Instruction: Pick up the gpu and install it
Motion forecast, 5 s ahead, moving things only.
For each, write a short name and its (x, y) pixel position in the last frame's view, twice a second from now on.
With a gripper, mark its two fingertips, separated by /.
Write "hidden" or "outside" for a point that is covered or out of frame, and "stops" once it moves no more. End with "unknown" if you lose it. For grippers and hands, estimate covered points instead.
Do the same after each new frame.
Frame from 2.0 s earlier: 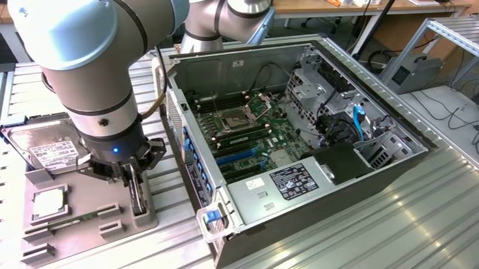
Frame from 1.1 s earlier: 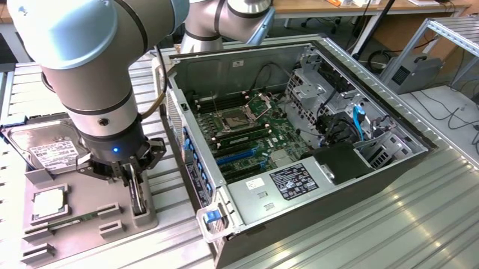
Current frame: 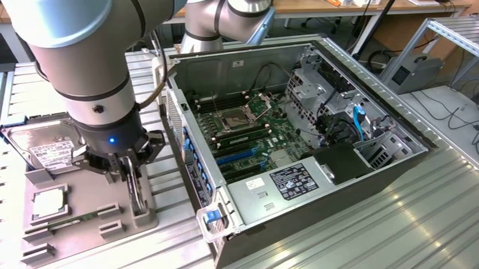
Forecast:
graphics card: (132, 179) (131, 175) (129, 171) (127, 167) (125, 162) (124, 157) (122, 152) (119, 145) (116, 136) (114, 127) (112, 123)
black Robotiq gripper: (123, 179)/(140, 176) (122, 175)/(139, 171) (120, 170)/(137, 166) (118, 166)/(136, 162) (116, 161)/(134, 158) (114, 157)/(133, 153) (112, 152)/(131, 148) (108, 145)/(129, 141) (104, 135)/(126, 131) (102, 126)/(123, 123) (100, 122)/(122, 118)

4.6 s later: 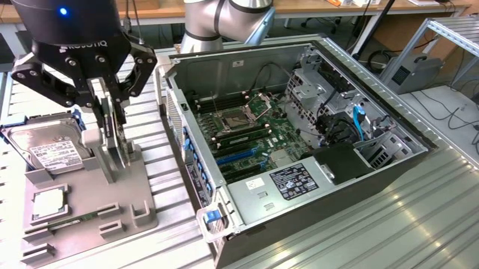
graphics card: (113, 126) (112, 122) (111, 119) (110, 116) (111, 113) (116, 112) (120, 111) (125, 110) (141, 106) (152, 104) (169, 100)
black Robotiq gripper: (101, 125)/(123, 121) (100, 121)/(122, 118) (98, 118)/(121, 114) (97, 114)/(120, 110) (98, 112)/(121, 108) (103, 111)/(125, 107) (107, 110)/(130, 106) (112, 109)/(134, 105) (131, 106)/(151, 102) (141, 104)/(161, 101) (157, 102)/(177, 98)

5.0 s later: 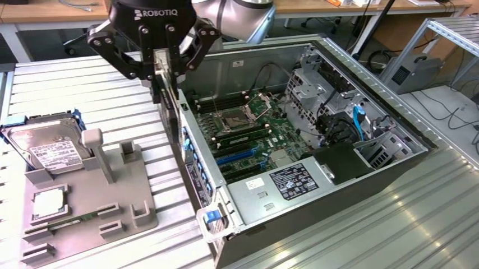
graphics card: (169, 100) (185, 97) (201, 94) (218, 90) (234, 87) (249, 84) (262, 81) (274, 78) (286, 75) (295, 73) (306, 69)
black Robotiq gripper: (157, 102)/(177, 98) (174, 98)/(192, 95) (191, 95)/(208, 91) (208, 92)/(224, 88) (225, 89)/(240, 85) (241, 86)/(255, 82) (256, 83)/(269, 79) (269, 80)/(282, 76) (282, 78)/(293, 74) (292, 76)/(303, 72) (303, 74)/(314, 69)

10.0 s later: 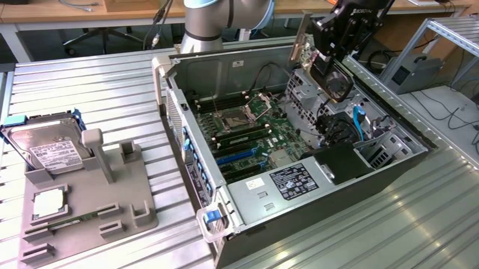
graphics card: (323, 66) (322, 67) (320, 67) (319, 67) (318, 67) (317, 68) (316, 68) (314, 69) stops

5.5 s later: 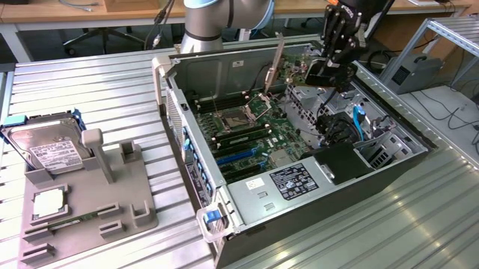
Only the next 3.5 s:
graphics card: (311, 71) (310, 72) (310, 72) (309, 72) (302, 75) (290, 78) stops
black Robotiq gripper: (329, 74)/(326, 66) (330, 74)/(325, 66) (330, 74)/(325, 67) (331, 74)/(324, 67) (324, 77)/(317, 70) (313, 81)/(307, 73) stops

